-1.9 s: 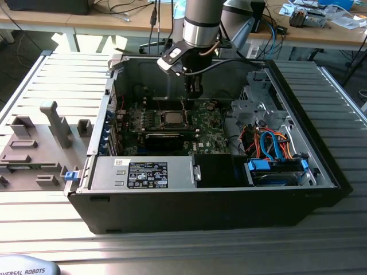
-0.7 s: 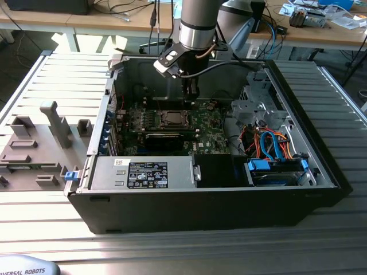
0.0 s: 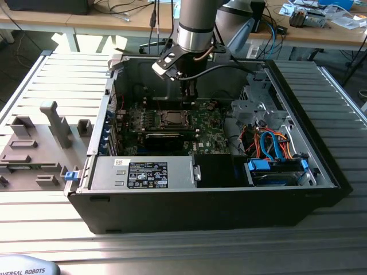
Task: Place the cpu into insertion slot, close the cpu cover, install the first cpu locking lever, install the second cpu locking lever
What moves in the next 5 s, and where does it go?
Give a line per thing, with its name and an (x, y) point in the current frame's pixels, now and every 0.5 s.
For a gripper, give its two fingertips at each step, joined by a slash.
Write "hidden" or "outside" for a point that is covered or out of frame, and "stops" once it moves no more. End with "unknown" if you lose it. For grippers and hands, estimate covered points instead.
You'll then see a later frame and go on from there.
gripper: (185, 109)/(185, 109) (184, 110)/(184, 109) (184, 110)/(184, 110) (183, 111)/(183, 111) (183, 112)/(183, 112) (182, 113)/(182, 113) (182, 114)/(182, 113) stops

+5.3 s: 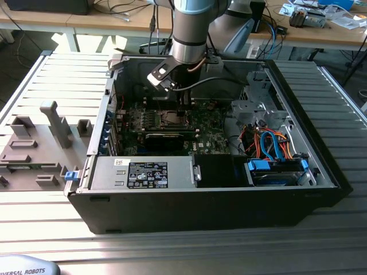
gripper: (180, 116)/(180, 116) (180, 116)/(180, 116) (180, 117)/(180, 117) (180, 117)/(180, 117) (179, 118)/(178, 118) (176, 118)/(176, 118) (176, 117)/(176, 117) (171, 116)/(171, 116) (167, 117)/(167, 117) stops

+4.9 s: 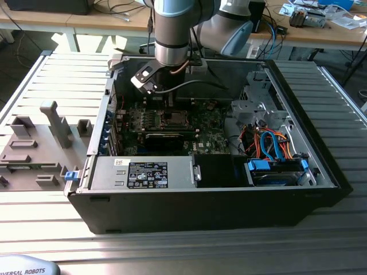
gripper: (168, 118)/(168, 118) (174, 117)/(174, 116) (177, 117)/(177, 116) (179, 117)/(179, 116) (180, 116)/(180, 116) (180, 115)/(180, 115) (180, 113)/(180, 113) stops

